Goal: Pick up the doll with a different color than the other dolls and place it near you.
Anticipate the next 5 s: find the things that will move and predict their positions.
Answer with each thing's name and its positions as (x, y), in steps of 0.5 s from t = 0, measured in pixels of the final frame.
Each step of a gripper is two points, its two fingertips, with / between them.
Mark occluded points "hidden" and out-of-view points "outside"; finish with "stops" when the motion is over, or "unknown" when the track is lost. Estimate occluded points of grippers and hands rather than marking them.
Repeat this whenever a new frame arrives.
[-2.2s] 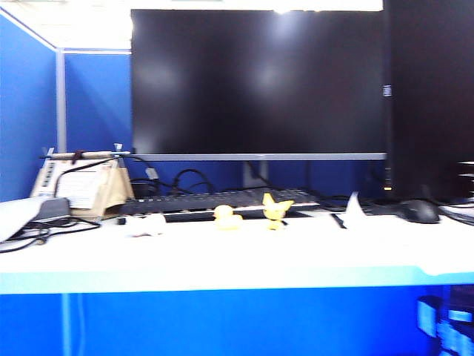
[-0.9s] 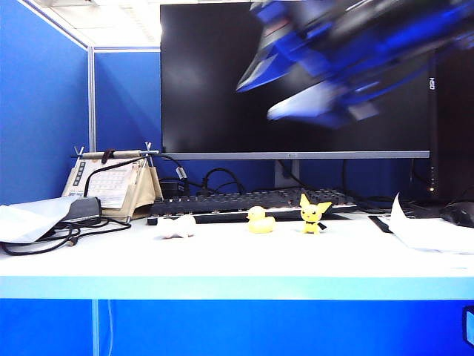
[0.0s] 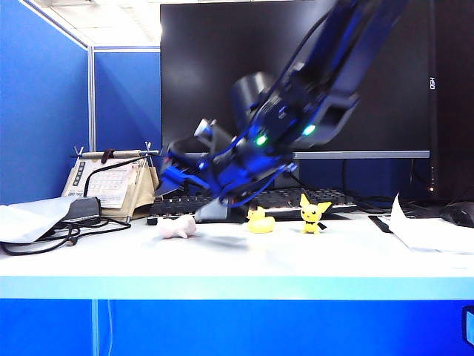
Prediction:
pale pink pig doll: (176, 227) (167, 226) (161, 225) (150, 223) (145, 222) (145, 222) (144, 221) (142, 221) (141, 221) (141, 200) (143, 174)
robot's right gripper: (159, 194)/(196, 216) (149, 199)/(185, 220) (141, 218)/(177, 237) (147, 222)/(172, 235) (137, 166)/(163, 184) (135, 202)/(161, 218) (133, 216)/(158, 232) (140, 225)/(151, 231) (139, 223)/(149, 229) (145, 182)/(153, 187) (145, 175)/(153, 179)

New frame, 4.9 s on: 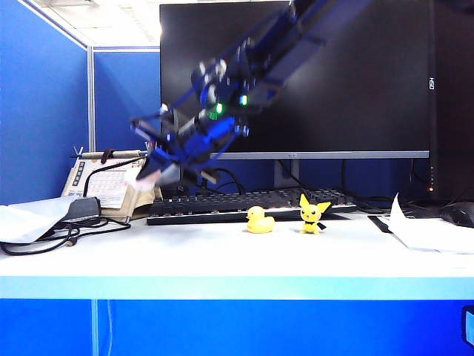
pale pink pig doll: (142, 178) (146, 163) (153, 139) (172, 116) (184, 102) (200, 125) (220, 150) (230, 181) (230, 191) (263, 227) (273, 232)
robot's right gripper: (144, 180)/(152, 185) (148, 160)/(157, 165) (155, 140)/(164, 145) (174, 106)/(183, 111) (185, 94)/(194, 99) (202, 120)/(212, 125) (225, 135)/(235, 141) (233, 176)/(244, 181) (233, 194)/(243, 197) (262, 223)/(273, 224) (276, 229)/(287, 230)

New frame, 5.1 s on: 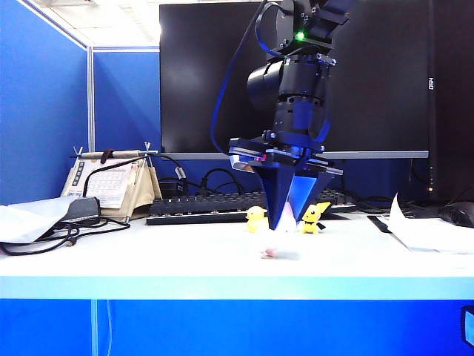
pale pink pig doll: (276, 233) (283, 242) (285, 251) stops
robot's right gripper: (278, 232)/(288, 233) (273, 236)/(297, 238) (254, 189)/(281, 193) (271, 44)/(297, 54) outside outside outside outside outside outside outside

